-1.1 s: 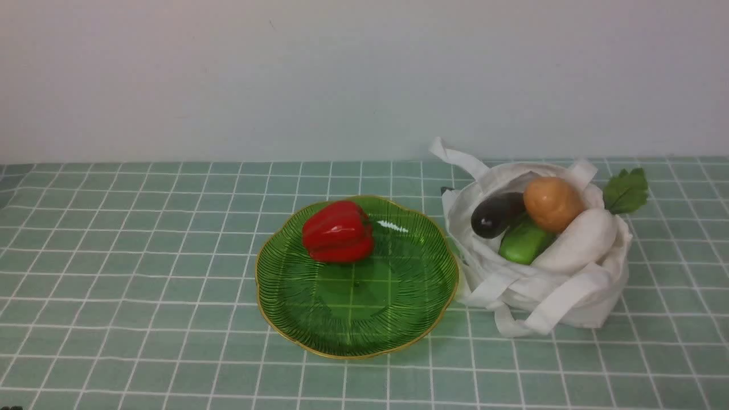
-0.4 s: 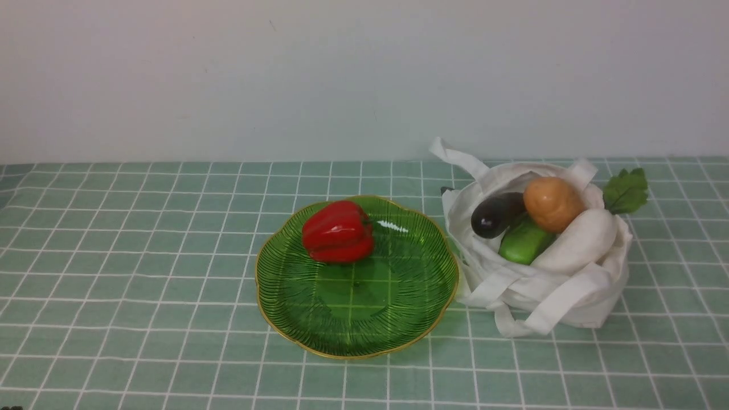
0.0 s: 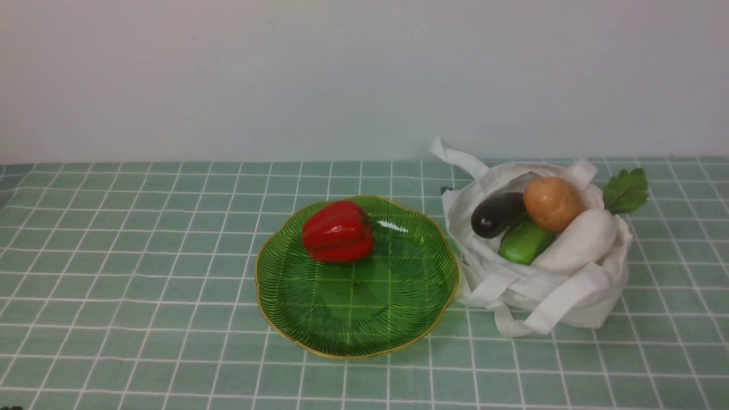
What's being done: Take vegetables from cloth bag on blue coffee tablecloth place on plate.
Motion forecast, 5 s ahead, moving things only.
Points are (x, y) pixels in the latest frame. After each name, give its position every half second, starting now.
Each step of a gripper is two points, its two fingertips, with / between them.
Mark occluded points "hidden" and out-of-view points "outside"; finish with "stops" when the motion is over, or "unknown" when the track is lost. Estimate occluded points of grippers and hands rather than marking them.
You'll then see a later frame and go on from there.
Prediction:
white radish with green leaves: (584, 233) (584, 233) (584, 233) (584, 233) (584, 233) (584, 233) (597, 221) (623, 192) (488, 198) (396, 234) (406, 288)
orange-brown potato: (554, 204) (554, 204) (554, 204) (554, 204) (554, 204) (554, 204) (557, 211) (563, 223) (565, 238) stops
dark purple eggplant: (501, 213) (501, 213) (501, 213) (501, 213) (501, 213) (501, 213) (505, 218) (513, 228) stops
robot's right gripper: outside outside outside outside (681, 197)/(717, 202) (607, 190)/(649, 190) (622, 192)/(625, 192) (651, 156)/(651, 156) (535, 100)/(535, 100) (375, 194)/(378, 193) (353, 209)/(403, 187)

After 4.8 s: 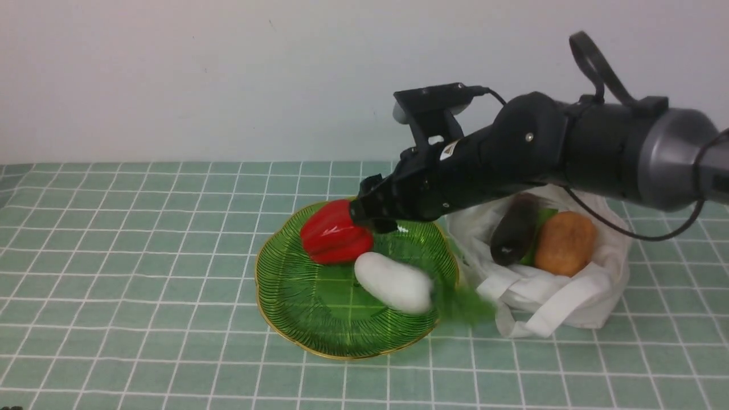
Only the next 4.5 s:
robot's right gripper: (357, 214)/(388, 204) (400, 174)/(446, 144) (633, 148)/(634, 147) (697, 297)/(697, 297) (654, 332)/(654, 332) (700, 319)/(700, 319) outside outside stops

